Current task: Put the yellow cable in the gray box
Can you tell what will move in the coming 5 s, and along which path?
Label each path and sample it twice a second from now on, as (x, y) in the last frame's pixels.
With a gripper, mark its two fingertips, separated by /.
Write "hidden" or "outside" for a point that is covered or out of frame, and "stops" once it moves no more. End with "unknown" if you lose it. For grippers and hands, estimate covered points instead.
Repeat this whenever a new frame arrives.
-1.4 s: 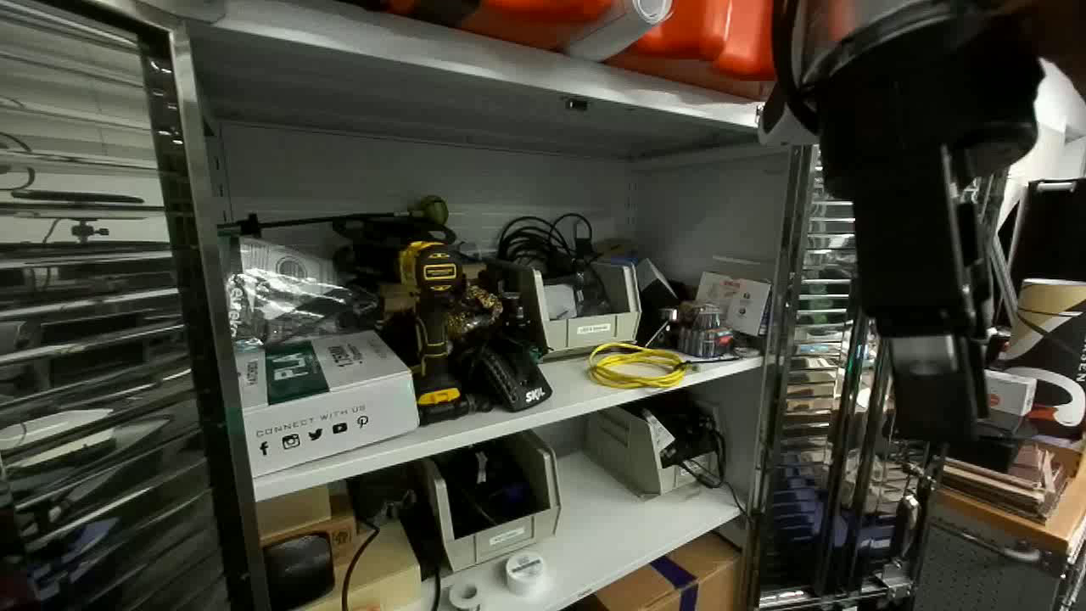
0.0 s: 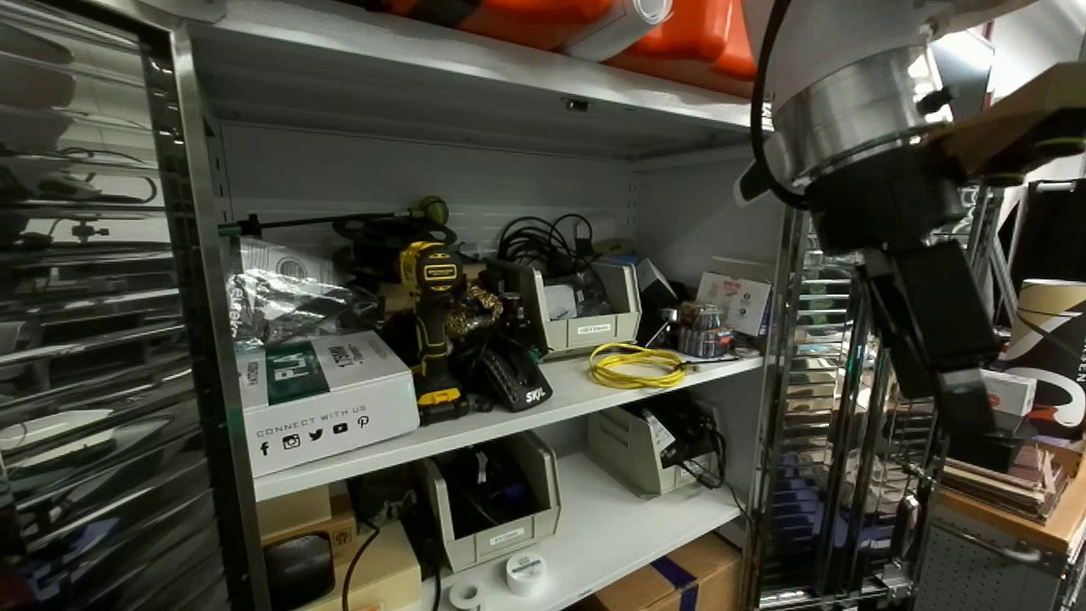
yellow coiled cable: (638, 365) (638, 365) (638, 365) (638, 365) (638, 365) (638, 365) (638, 365) (638, 365) (638, 365) (644, 370) (662, 386)
gripper: (921, 394)/(966, 428) (824, 357)/(865, 395) (789, 346)/(821, 382) (794, 362)/(826, 399) (760, 416)/(778, 456) (697, 389)/(712, 429) (663, 360)/(675, 399) (650, 355)/(659, 392) (647, 371)/(654, 399) (657, 386)/(661, 395) (673, 407)/(676, 411)

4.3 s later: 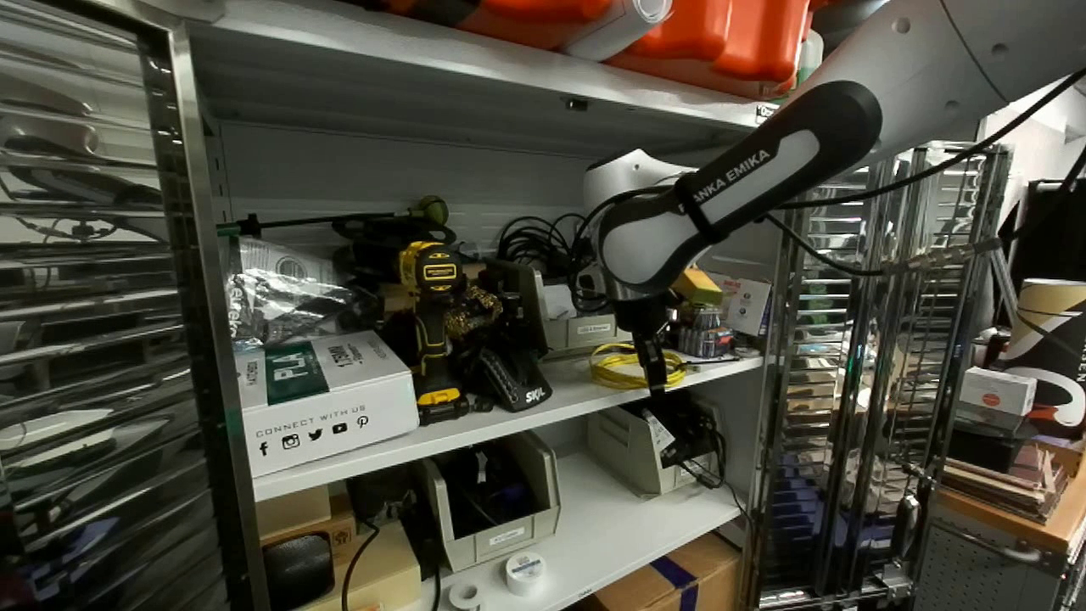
yellow coiled cable: (638, 365) (656, 381) (667, 385) (661, 348) (644, 304) (614, 293) (584, 281) (574, 283) (576, 294) (585, 300) (590, 306)
gripper: (653, 382)/(659, 397) (669, 398)/(671, 402) (678, 419)/(680, 425) (670, 369)/(671, 375) (645, 314)/(644, 320) (600, 294)/(598, 299) (556, 280)/(553, 284) (558, 277)/(555, 282) (593, 272)/(573, 299) (590, 285)/(561, 318) (625, 283)/(594, 315)

